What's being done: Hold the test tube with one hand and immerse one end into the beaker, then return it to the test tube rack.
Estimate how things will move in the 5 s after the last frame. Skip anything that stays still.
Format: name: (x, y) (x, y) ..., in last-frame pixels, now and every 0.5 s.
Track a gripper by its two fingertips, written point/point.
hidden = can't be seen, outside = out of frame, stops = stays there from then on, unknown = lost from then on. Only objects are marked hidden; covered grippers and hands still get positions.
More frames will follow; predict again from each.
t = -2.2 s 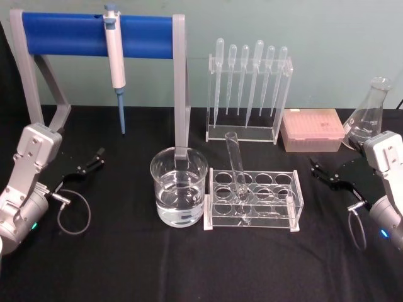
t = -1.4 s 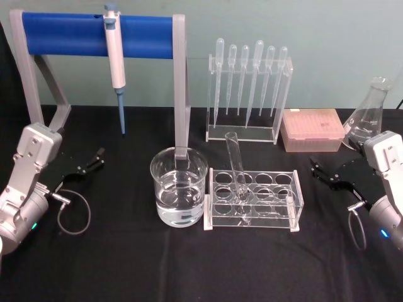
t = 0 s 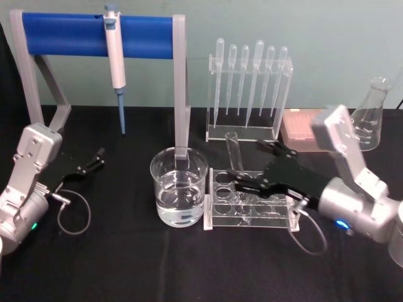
glass test tube: (239, 178) (239, 178) (239, 178) (242, 162) (246, 146) (249, 137) stops
robot's right gripper: (229, 175)/(256, 147) (215, 166)/(239, 141) (222, 160)/(234, 148) (228, 145)/(234, 138) (238, 113)/(246, 107) stops

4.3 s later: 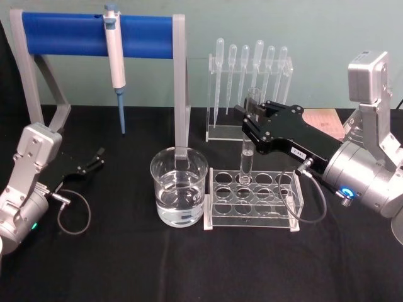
glass test tube: (249, 137) (249, 137) (249, 137) (249, 137) (249, 137) (237, 125) (185, 107) (182, 133) (179, 159) (179, 164) (179, 164)
robot's right gripper: (238, 114)/(245, 108) (238, 114)/(245, 108) (238, 114)/(245, 108) (238, 114)/(245, 108) (238, 114)/(245, 108) (224, 103)/(232, 96) (169, 85)/(177, 78) (165, 127)/(172, 120) (166, 145)/(173, 138) stops

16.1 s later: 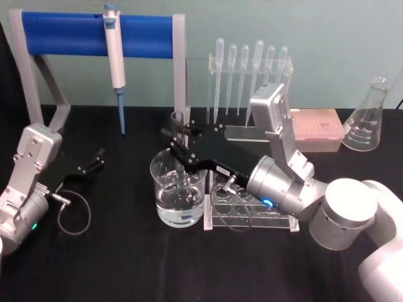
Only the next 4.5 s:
glass test tube: (179, 155) (203, 120) (232, 116) (251, 146) (247, 159) (244, 171) (242, 179) stops
robot's right gripper: (165, 137)/(172, 130) (172, 82)/(180, 74) (231, 92)/(240, 85) (243, 127)/(252, 120) (235, 137)/(243, 131) (232, 153)/(239, 146) (225, 167)/(237, 155) (251, 196)/(280, 171) (326, 179)/(368, 164) (322, 180)/(361, 165)

